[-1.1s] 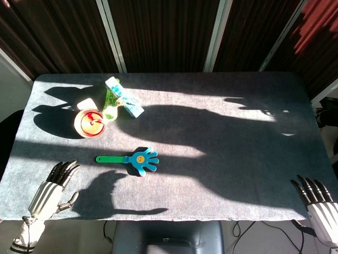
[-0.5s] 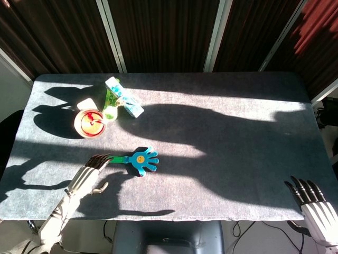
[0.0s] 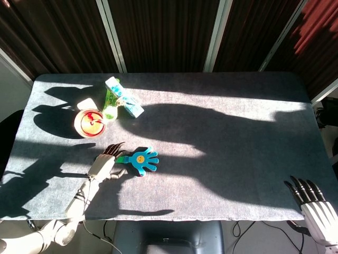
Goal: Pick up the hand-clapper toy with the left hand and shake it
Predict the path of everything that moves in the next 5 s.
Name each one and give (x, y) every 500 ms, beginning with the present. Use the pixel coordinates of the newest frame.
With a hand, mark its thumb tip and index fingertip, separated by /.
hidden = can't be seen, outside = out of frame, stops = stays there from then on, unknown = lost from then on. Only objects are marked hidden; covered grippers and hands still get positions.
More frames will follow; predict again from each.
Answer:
blue hand-clapper toy with green handle: (132, 160) (132, 160) (132, 160) (131, 159) (130, 159) (132, 158) (127, 150) (114, 145) (121, 162) (109, 153) (106, 147)
left robot hand: (125, 170)/(126, 151) (125, 164)/(127, 155) (125, 164)/(127, 156) (124, 164)/(126, 156) (123, 164)/(125, 156) (124, 163)/(126, 155) (119, 160)/(122, 151) (106, 160)/(109, 150) (112, 171)/(116, 161) (100, 167)/(104, 155) (98, 163)/(101, 151)

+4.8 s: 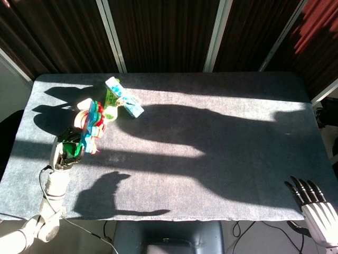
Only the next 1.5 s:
blue hand-clapper toy with green handle: (87, 133) (135, 168) (135, 162) (134, 165)
left robot hand: (80, 157)/(82, 143) (125, 173)/(129, 162) (126, 166)/(129, 156) (121, 166)/(130, 144)

